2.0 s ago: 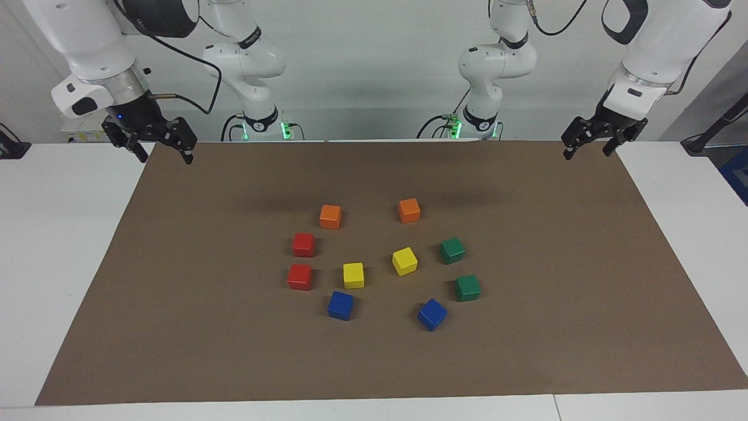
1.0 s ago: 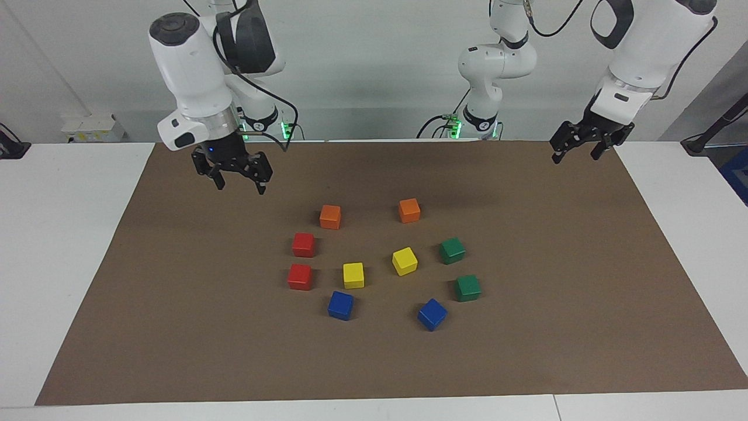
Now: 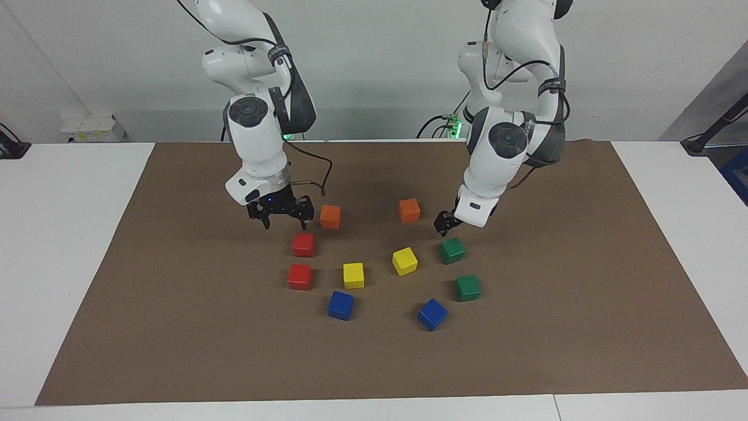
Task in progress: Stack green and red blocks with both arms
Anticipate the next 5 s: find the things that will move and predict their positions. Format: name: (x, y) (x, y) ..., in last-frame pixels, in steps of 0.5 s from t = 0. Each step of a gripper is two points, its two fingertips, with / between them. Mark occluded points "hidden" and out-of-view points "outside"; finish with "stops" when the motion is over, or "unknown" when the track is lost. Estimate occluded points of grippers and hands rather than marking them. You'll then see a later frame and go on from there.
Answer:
red block: (304, 244) (304, 244) (304, 244) (297, 244) (284, 244) (192, 255) (198, 261) stops
green block: (452, 250) (452, 250) (452, 250) (453, 251) (455, 251) (529, 235) (597, 228) (589, 241) (587, 245) stops
robot's left gripper: (445, 235)/(473, 225) (439, 253)/(466, 241) (438, 258)/(464, 246) (440, 257)/(458, 249) (445, 257)/(460, 251) (516, 237)/(533, 232) (583, 229)/(600, 228) (577, 241)/(593, 240) (575, 247)/(592, 245) (575, 248)/(591, 246) (571, 246)/(599, 244)
robot's right gripper: (269, 227)/(303, 228) (274, 238)/(307, 241) (283, 242)/(314, 245) (290, 244)/(318, 247) (275, 246)/(294, 247) (184, 257)/(205, 256) (188, 261)/(209, 261) stops

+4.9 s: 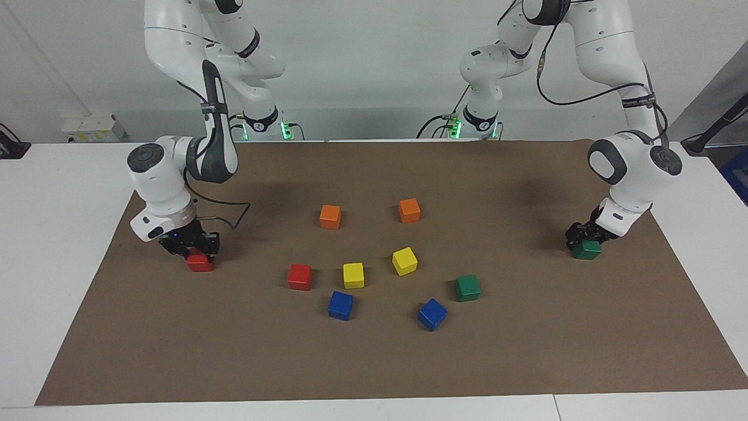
red block: (300, 277) (300, 277) (300, 277) (300, 277) (300, 277) (300, 277) (300, 277) (282, 270) (223, 246) (177, 237) (183, 244)
green block: (467, 288) (467, 288) (467, 288) (467, 288) (467, 288) (467, 288) (467, 288) (476, 288) (519, 271) (579, 246) (608, 234)
robot's left gripper: (572, 247)/(596, 245) (578, 247)/(607, 245) (551, 250)/(583, 246) (479, 270)/(511, 264) (465, 283)/(497, 277) (452, 290)/(483, 285) (457, 295)/(480, 291) (461, 293)/(479, 289) (511, 279)/(530, 275) (571, 247)/(591, 247) (597, 235)/(617, 237)
robot's right gripper: (191, 261)/(210, 261) (182, 257)/(214, 257) (180, 231)/(218, 233) (258, 251)/(294, 257) (273, 273)/(306, 279) (282, 278)/(316, 280) (282, 278)/(315, 279) (282, 277)/(301, 279) (213, 240)/(235, 241) (169, 239)/(190, 240) (175, 247)/(196, 247)

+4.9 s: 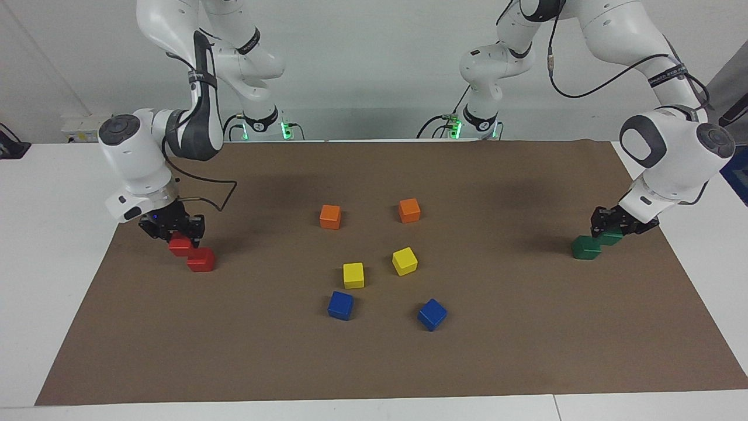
robot's left gripper: (597, 235)/(617, 237) (590, 239)/(609, 241) (587, 241)/(606, 242) (588, 241)/(607, 243) (586, 241)/(610, 243) (584, 239)/(617, 242) (599, 226)/(634, 227) (601, 192)/(635, 188) (595, 157)/(629, 153) (581, 153)/(617, 150) (579, 150)/(615, 148)
robot's right gripper: (174, 246)/(195, 246) (179, 251)/(200, 251) (183, 253)/(204, 252) (185, 252)/(205, 252) (185, 252)/(205, 252) (185, 252)/(205, 252) (185, 252)/(205, 252) (185, 252)/(205, 252) (185, 252)/(205, 252) (175, 251)/(209, 251) (175, 241)/(212, 240)

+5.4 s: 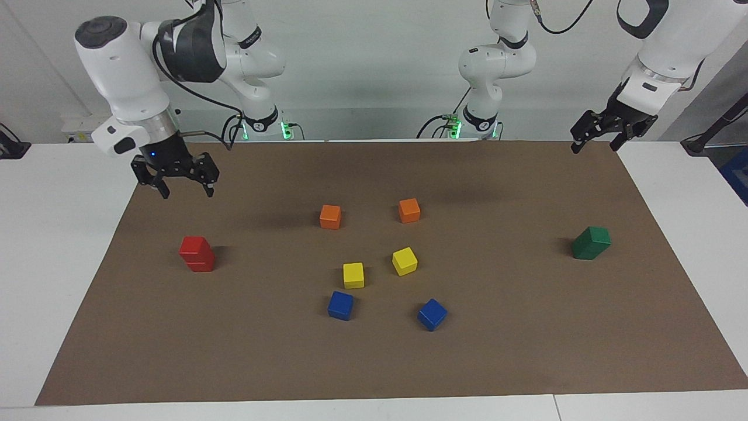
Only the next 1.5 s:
robot's right gripper: (168, 195)/(209, 194) (156, 161)/(199, 160) (151, 149)/(194, 149) (153, 150)/(196, 149)

